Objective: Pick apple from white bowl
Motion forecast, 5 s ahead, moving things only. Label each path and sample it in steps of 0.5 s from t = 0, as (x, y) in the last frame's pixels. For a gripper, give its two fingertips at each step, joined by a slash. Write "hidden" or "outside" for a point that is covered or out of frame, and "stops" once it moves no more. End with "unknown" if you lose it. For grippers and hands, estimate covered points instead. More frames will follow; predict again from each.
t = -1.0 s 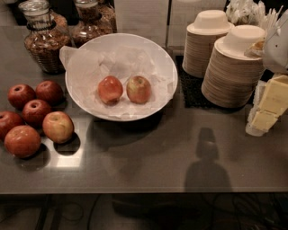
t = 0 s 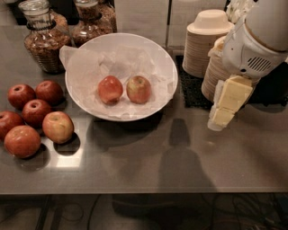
robot gripper with yellow fingers: (214, 127)/(210, 54) (193, 115)/(188, 64) (185, 114)/(177, 63) (177, 114)/(169, 63) (169, 114)/(161, 63) (162, 111)/(152, 61) (154, 102)/(144, 54) (146, 93)/(136, 48) (144, 93)/(134, 49) (145, 99)/(137, 57) (144, 102)/(135, 63)

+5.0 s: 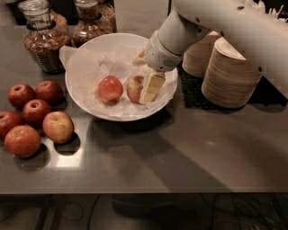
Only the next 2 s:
red-yellow apple: (139, 89) (139, 89) (139, 89) (140, 88) (144, 86)
robot gripper with yellow fingers: (144, 102)/(135, 63) (142, 104)/(134, 68) (140, 100)/(135, 74) (141, 100)/(136, 73) (146, 98)/(140, 71)

